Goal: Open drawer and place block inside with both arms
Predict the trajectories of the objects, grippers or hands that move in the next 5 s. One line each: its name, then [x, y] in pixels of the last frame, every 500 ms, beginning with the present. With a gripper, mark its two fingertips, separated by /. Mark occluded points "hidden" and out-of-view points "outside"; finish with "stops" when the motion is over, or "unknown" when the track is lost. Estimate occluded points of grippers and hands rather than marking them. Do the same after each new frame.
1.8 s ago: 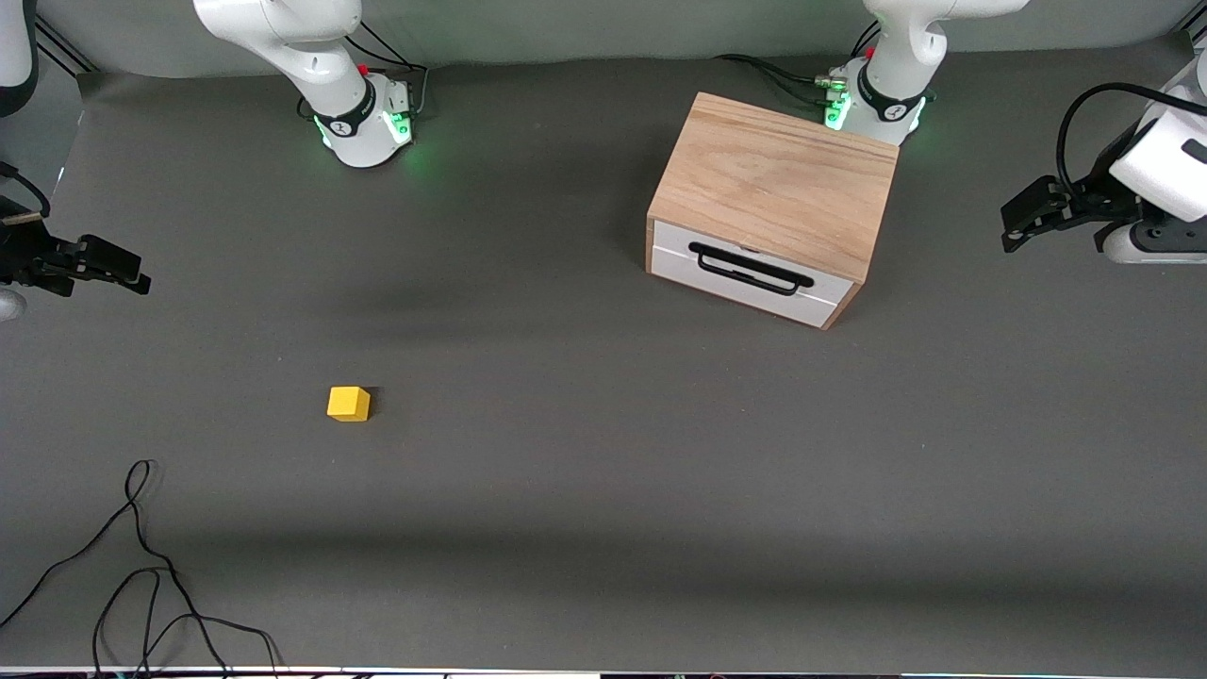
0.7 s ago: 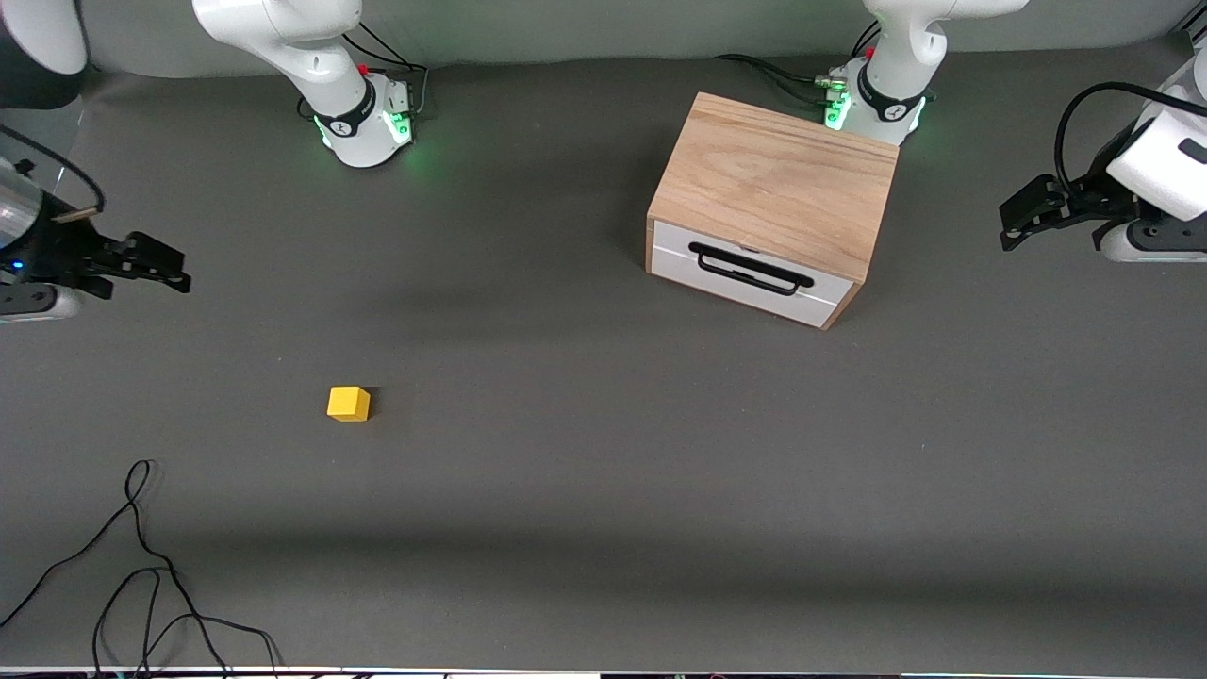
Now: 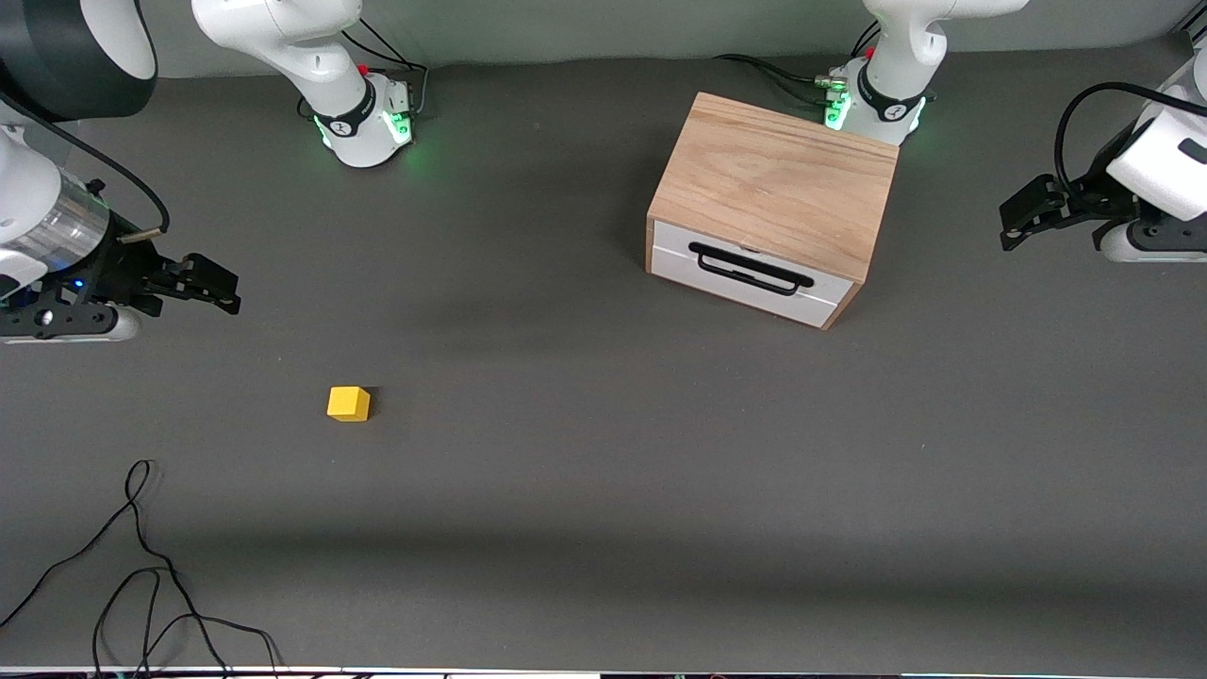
yellow block: [349, 404] [349, 404] [349, 404] [349, 404] [349, 404] [349, 404] [349, 404] [349, 404] [317, 382] [275, 353] [201, 294]
robot's left gripper: [1008, 243]/[1094, 242] [1008, 243]/[1094, 242] [1005, 243]/[1090, 241] [951, 266]/[1021, 241] [814, 301]/[862, 255] [778, 333]/[804, 277] [724, 337]/[745, 287] [729, 333]/[750, 284] [739, 322]/[760, 272] [736, 329]/[756, 280] [729, 344]/[749, 295]
robot's right gripper: [162, 310]/[234, 308] [214, 356]/[279, 355] [276, 404]/[332, 403] [310, 408]/[360, 408] [321, 408]/[369, 408] [325, 410]/[373, 410] [326, 410]/[372, 411] [337, 411]/[365, 412] [327, 411]/[355, 412] [260, 363]/[294, 363] [180, 303]/[218, 304]

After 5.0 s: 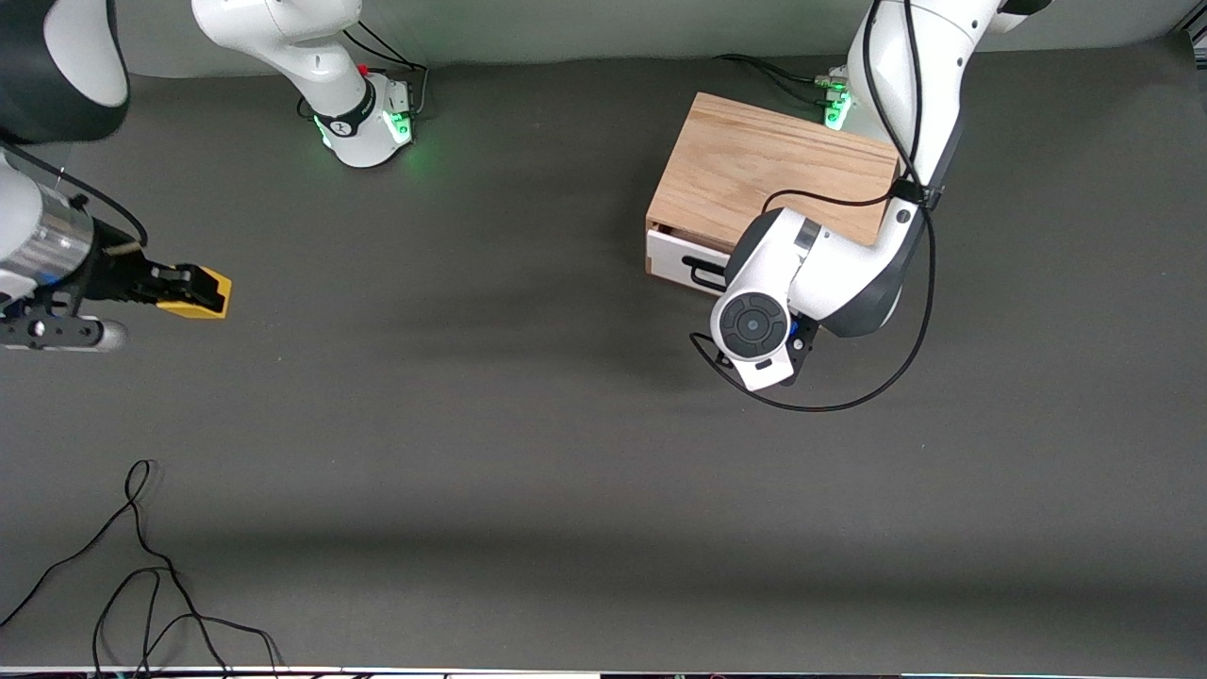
yellow block: [202, 294] [180, 280] [180, 282] [181, 285] [181, 285] [201, 285] [352, 272] [521, 272] [643, 272] [669, 284] hidden
white-fronted wooden drawer: [764, 234] [756, 261] [752, 277] [747, 290] stops
robot's left gripper: [729, 344]/[749, 294] [721, 375]/[741, 325] [713, 406]/[732, 355] [711, 428]/[730, 375] [792, 425]/[827, 367] [911, 358]/[974, 312] [990, 299]/[1079, 285] [967, 254]/[1053, 245] [950, 228]/[1032, 223] stops
robot's right gripper: [180, 304]/[219, 305] [156, 288]/[195, 291] [157, 293]/[195, 296] [157, 294]/[195, 297] [156, 295]/[194, 298] [178, 293]/[216, 296] [324, 271]/[364, 274] [497, 274]/[536, 280] [625, 274]/[661, 280] [656, 284]/[689, 291] [658, 294]/[689, 302]

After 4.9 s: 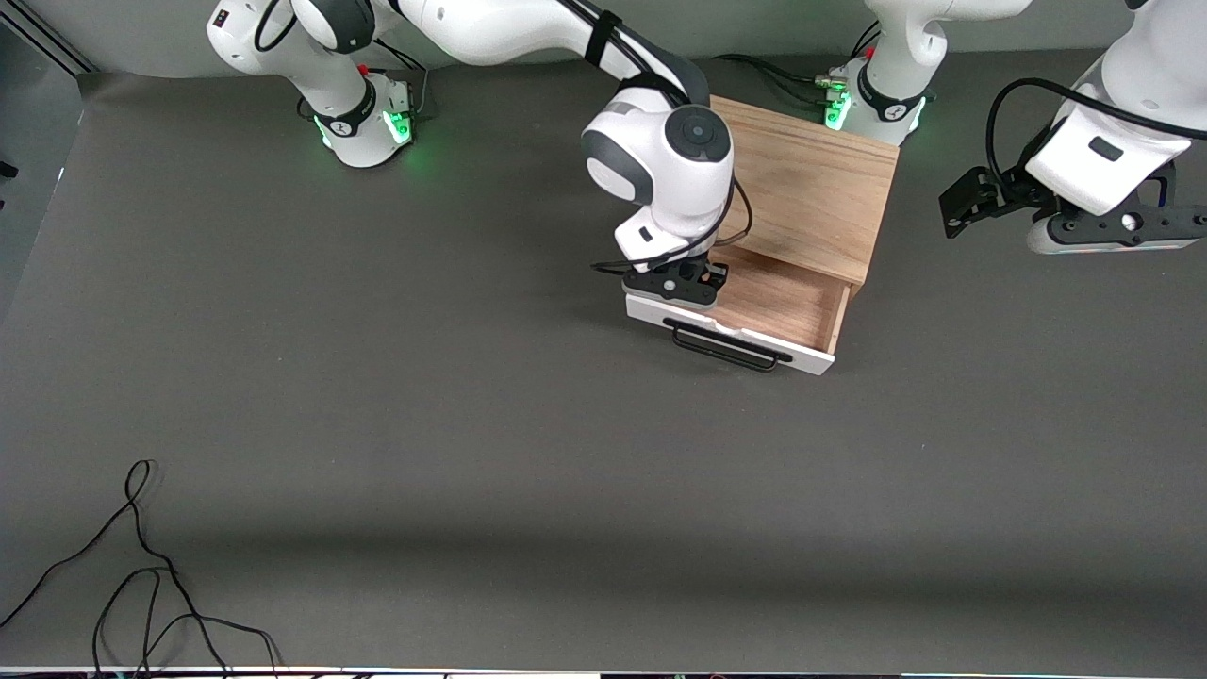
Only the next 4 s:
robot's left gripper: [951, 230]/[1033, 225] [981, 232]/[1065, 232] [997, 232]/[1079, 234] [994, 232]/[1075, 234] stops
robot's right gripper: [658, 293]/[689, 300] [661, 300]/[692, 307] [651, 290]/[703, 303] [607, 250]/[668, 270] [396, 263]/[464, 278] [198, 273]/[266, 278] [91, 284]/[158, 291] [81, 285]/[149, 291] [77, 286]/[146, 291]

